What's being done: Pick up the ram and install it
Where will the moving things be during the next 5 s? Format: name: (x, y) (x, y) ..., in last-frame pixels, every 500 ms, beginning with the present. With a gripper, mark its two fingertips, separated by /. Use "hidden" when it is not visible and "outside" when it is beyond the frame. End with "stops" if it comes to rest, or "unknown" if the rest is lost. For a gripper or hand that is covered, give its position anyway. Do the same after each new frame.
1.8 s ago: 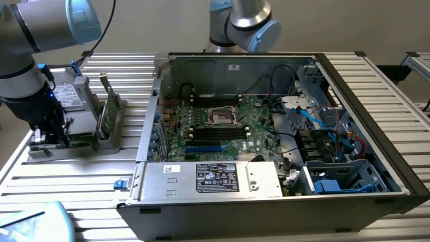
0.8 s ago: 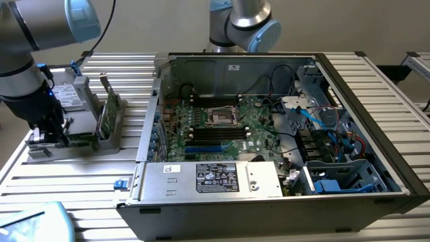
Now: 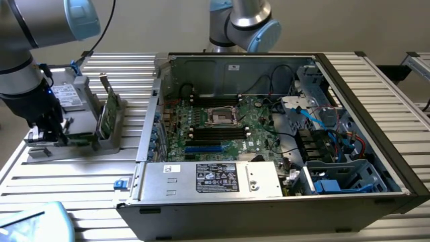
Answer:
green RAM stick: (56, 143) (56, 142) (55, 141) (54, 139) (53, 138) (51, 135) (48, 132) (44, 126) (40, 122) (39, 117) (41, 112)
gripper: (61, 142)/(60, 144) (60, 141)/(60, 142) (60, 140)/(59, 141) (59, 139)/(58, 140) (57, 137)/(57, 139) (55, 135)/(55, 136) (53, 131)/(52, 133) (49, 126)/(48, 128) (47, 122)/(46, 124) (43, 116)/(42, 118) (41, 109)/(40, 111)

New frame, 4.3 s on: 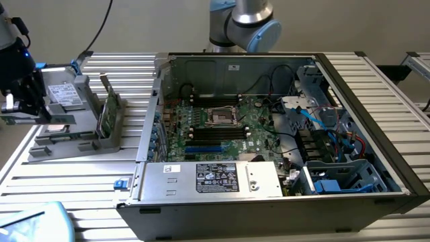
green RAM stick: (38, 120) (40, 114) (42, 108) (44, 103) (48, 97) (54, 91) (61, 86) (70, 83) (78, 79) (87, 75) (98, 73)
gripper: (44, 119)/(44, 120) (41, 112)/(40, 114) (44, 106)/(43, 108) (50, 101)/(50, 103) (56, 96)/(56, 98) (62, 91)/(62, 92) (69, 84)/(68, 86) (76, 79)/(75, 80) (85, 77)/(84, 78) (95, 75)/(95, 76) (106, 72)/(106, 74)

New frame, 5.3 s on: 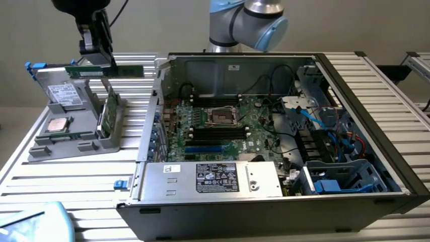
green RAM stick: (105, 71) (117, 70) (129, 68) (141, 67) (153, 65) (166, 63) (178, 63) (190, 62) (203, 63) (210, 65) (215, 67)
gripper: (113, 71)/(113, 73) (124, 69)/(124, 71) (136, 67)/(136, 69) (148, 66)/(148, 68) (160, 65)/(161, 66) (172, 63)/(173, 65) (184, 62)/(185, 64) (196, 61)/(196, 63) (208, 62)/(208, 64) (217, 64)/(217, 66) (220, 66)/(220, 68)

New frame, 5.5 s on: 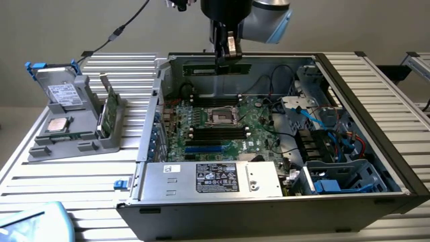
green RAM stick: (217, 69) (220, 72) (223, 74) (225, 75) (226, 77) (226, 79) (226, 81) stops
gripper: (221, 69)/(222, 71) (223, 72)/(224, 73) (227, 73)/(227, 75) (228, 75)/(229, 76) (229, 77)/(230, 78) (230, 78)/(230, 80) (229, 80)/(230, 82) stops

